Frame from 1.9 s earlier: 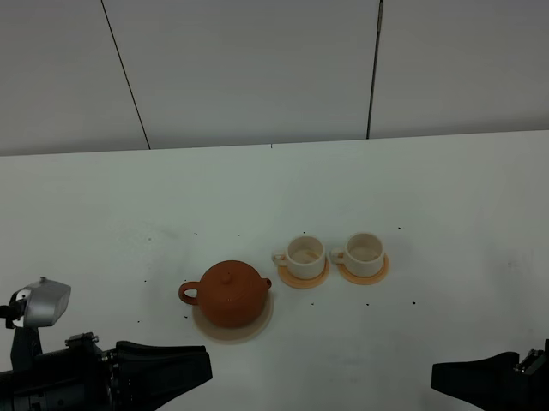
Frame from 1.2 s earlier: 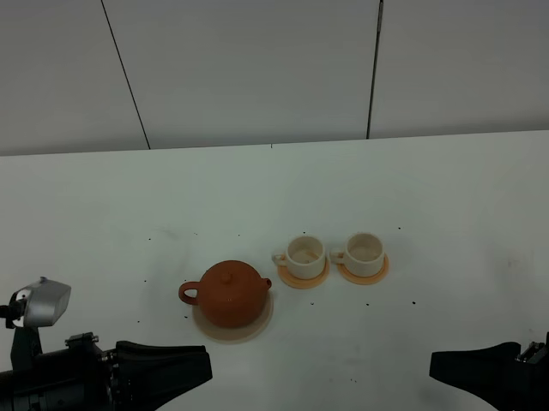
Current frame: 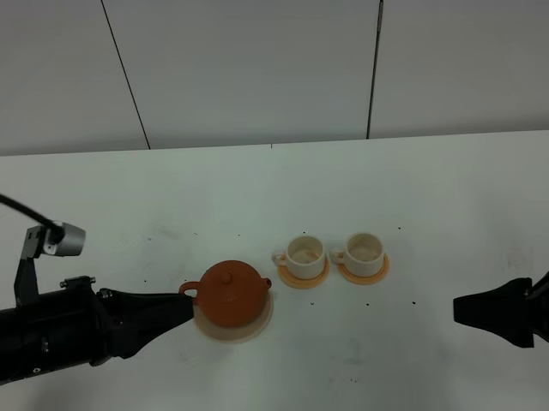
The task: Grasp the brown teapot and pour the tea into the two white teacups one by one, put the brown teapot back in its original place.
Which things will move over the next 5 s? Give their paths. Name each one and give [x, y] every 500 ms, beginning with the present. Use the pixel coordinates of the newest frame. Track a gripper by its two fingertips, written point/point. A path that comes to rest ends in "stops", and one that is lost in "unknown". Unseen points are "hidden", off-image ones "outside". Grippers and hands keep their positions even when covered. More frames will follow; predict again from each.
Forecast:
left gripper: [193, 315]/[190, 298] [177, 335]/[176, 318] [165, 350]/[165, 334] [164, 351]/[164, 336] [164, 353]/[164, 337] [140, 313]/[141, 297] [91, 275]/[96, 258] [117, 287]/[122, 268] [177, 290]/[181, 267] [191, 285]/[198, 261] [167, 288]/[176, 263]

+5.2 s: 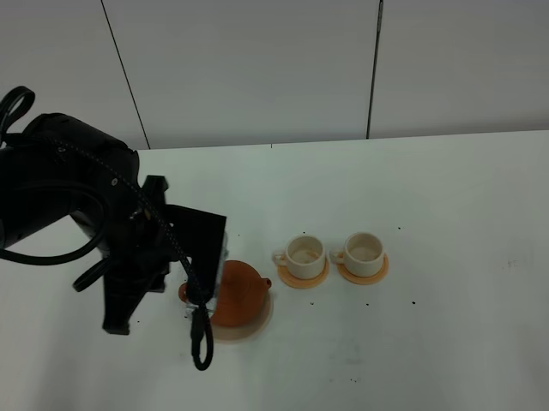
left gripper: [155, 290]/[166, 265] [149, 298]/[155, 270] [171, 304]/[178, 276] [184, 291]/[190, 268] [191, 297]/[195, 275] [194, 297]/[197, 278] [196, 296]/[197, 282] [196, 295]/[196, 287] stops

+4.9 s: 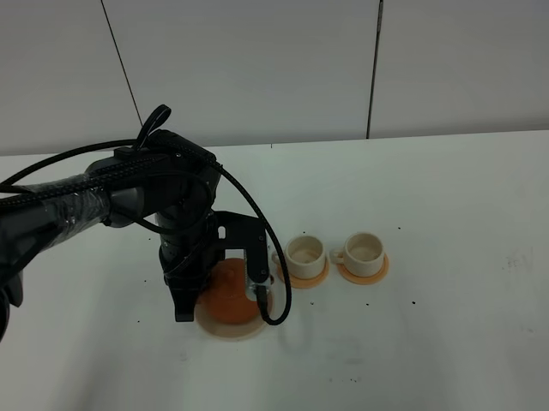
brown teapot: [232, 291] [235, 290] [236, 288] [234, 285] [233, 280] [237, 255] [246, 230] [269, 205] [297, 194] [309, 191] [312, 189]
left gripper: [195, 292]/[196, 286] [197, 291]/[198, 285] [198, 288]/[199, 282] [196, 286]/[197, 280] [195, 283]/[196, 277] [199, 260]/[200, 254] [209, 236]/[209, 230] [234, 209]/[234, 203] [261, 195]/[262, 189] [273, 190]/[274, 184] [276, 187]/[277, 181]

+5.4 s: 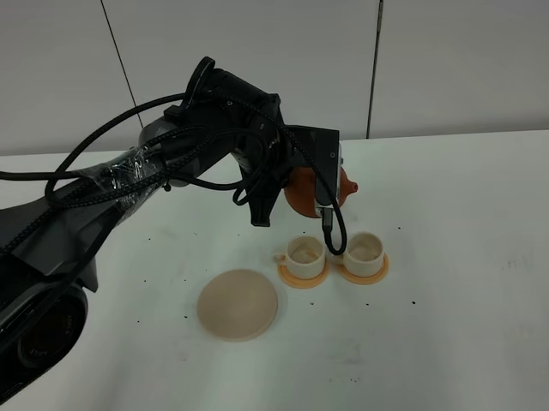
brown teapot: [315, 187] [316, 191] [318, 194] [319, 197] [324, 195] [328, 194] stops
left gripper: [279, 185]/[280, 179] [281, 185]/[282, 179] [284, 185]/[285, 179] [286, 185]/[288, 179] [291, 181]/[293, 175] [296, 177]/[299, 171] [298, 175]/[300, 169] [298, 174]/[301, 168] [300, 174]/[303, 168] [302, 172]/[304, 166] [302, 170]/[305, 165]

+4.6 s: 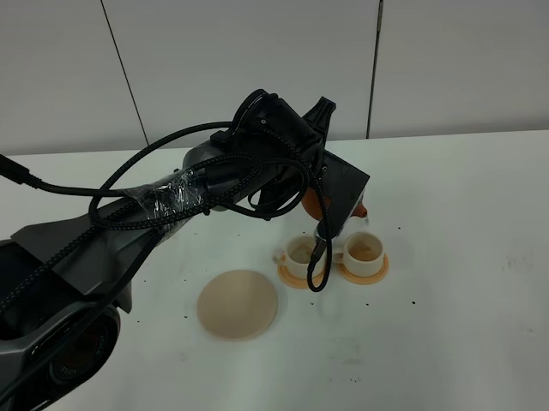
left gripper: [302, 171]/[305, 165] [302, 170]/[305, 164] [302, 169]/[305, 163] [303, 167]/[306, 162] [306, 166]/[308, 161] [307, 165]/[309, 160] [311, 172]/[313, 167] stops

